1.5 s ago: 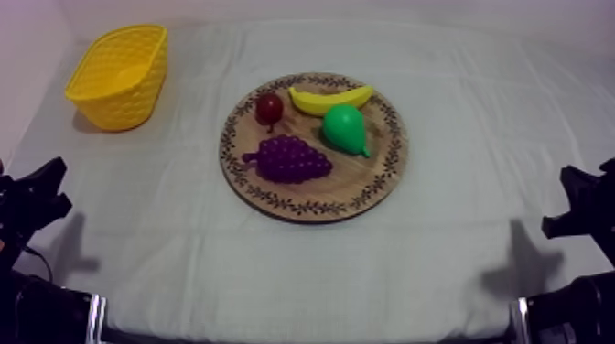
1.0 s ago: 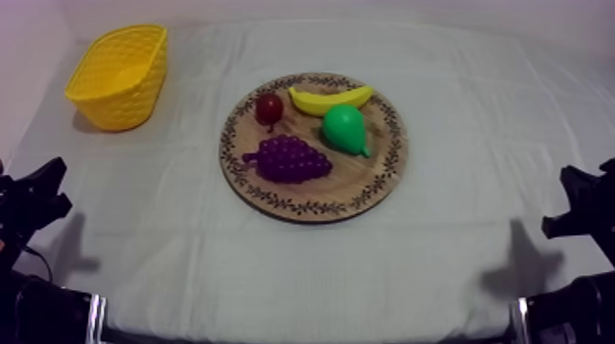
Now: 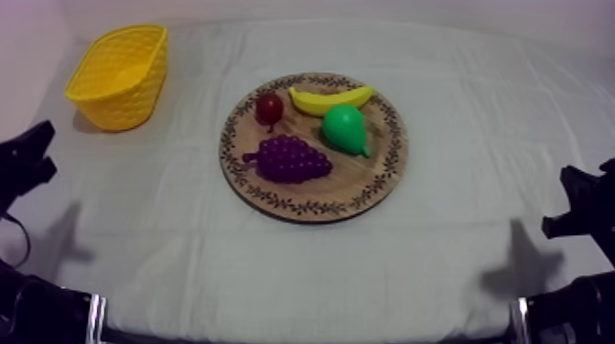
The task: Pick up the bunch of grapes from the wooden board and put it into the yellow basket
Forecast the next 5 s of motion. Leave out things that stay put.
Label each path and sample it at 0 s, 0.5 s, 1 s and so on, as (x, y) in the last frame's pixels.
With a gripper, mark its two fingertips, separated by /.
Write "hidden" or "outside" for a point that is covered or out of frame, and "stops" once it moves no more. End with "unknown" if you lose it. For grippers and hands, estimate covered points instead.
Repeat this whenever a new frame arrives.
robot's left gripper: (54, 136)/(54, 136) (69, 45)/(69, 45) outside outside outside (227, 51)/(228, 52) (226, 75)/(228, 88) (210, 84)/(223, 153) (220, 111)/(234, 175) (253, 129)/(267, 187) (269, 134)/(285, 185)

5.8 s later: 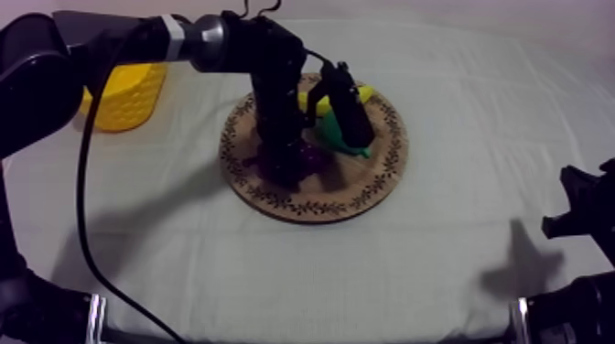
purple bunch of grapes: (290, 160) (288, 156) (285, 153) (261, 115) (170, 98) (90, 74) (78, 40) (106, 60) (125, 78) (130, 82) (131, 82)
robot's left gripper: (271, 136)/(290, 185) (272, 141)/(287, 177) (270, 140)/(287, 178) (243, 122)/(267, 164) (155, 72)/(188, 100) (64, 88)/(100, 98) (62, 50)/(98, 50) (96, 62)/(129, 63) (107, 72)/(148, 73) (98, 67)/(143, 67) (91, 72)/(102, 71)

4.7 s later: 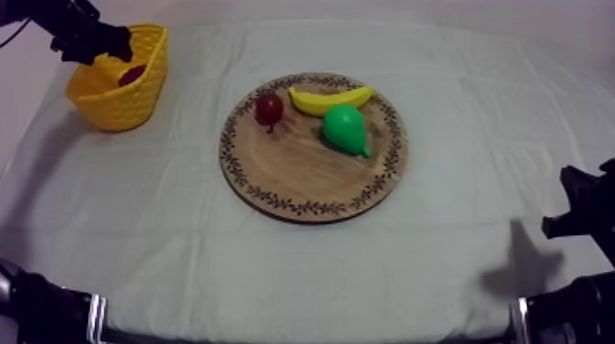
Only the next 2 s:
robot's left gripper: (91, 65)/(134, 64) (84, 85)/(86, 85) (61, 149)/(61, 149) (66, 188)/(66, 188) (58, 176)/(58, 176)

